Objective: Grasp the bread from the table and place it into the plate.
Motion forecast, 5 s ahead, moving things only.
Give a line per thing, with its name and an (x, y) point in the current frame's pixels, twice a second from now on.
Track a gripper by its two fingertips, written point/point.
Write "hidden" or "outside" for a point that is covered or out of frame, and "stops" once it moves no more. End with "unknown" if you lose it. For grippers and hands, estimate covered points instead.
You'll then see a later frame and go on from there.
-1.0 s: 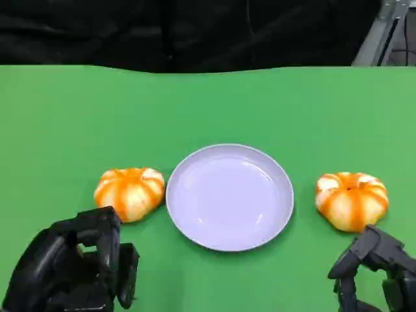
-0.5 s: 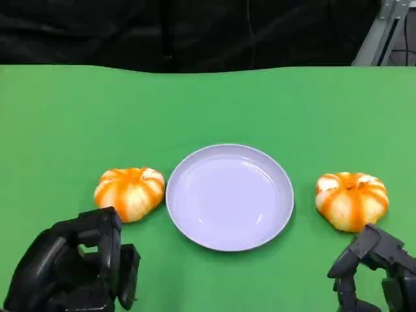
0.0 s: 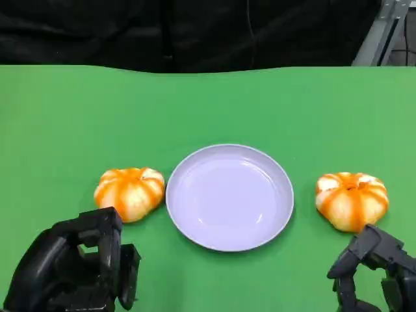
orange-striped bread bun: (129, 194) (129, 194) (129, 194) (129, 194) (130, 194) (132, 194) (134, 194) (137, 190) (150, 173) (164, 155) (180, 144)
left gripper: (107, 274)/(113, 292) (137, 255)/(153, 238) (153, 262)/(158, 184) (144, 239)/(152, 160) (129, 226)/(131, 170) (134, 226)/(138, 176) (137, 225)/(145, 179) (141, 218)/(150, 176) (155, 201)/(162, 160) (169, 184)/(173, 144) (185, 172)/(188, 135)

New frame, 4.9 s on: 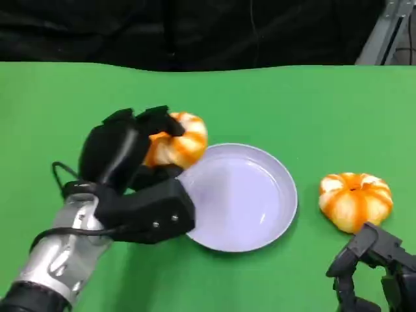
orange-striped bread bun: (174, 141) (203, 154) (222, 176) (230, 191) (228, 187) (228, 190) stops
lavender plate: (230, 197) (230, 197) (230, 197) (230, 194) (231, 187) stops
left gripper: (181, 170)/(183, 132) (203, 184)/(211, 147) (218, 201)/(232, 172) (224, 212)/(244, 184) (224, 212)/(249, 169) (234, 215)/(246, 155) (227, 219)/(231, 158) (195, 225)/(199, 187) (163, 231)/(166, 216) (150, 234)/(153, 228) (125, 264)/(128, 272)

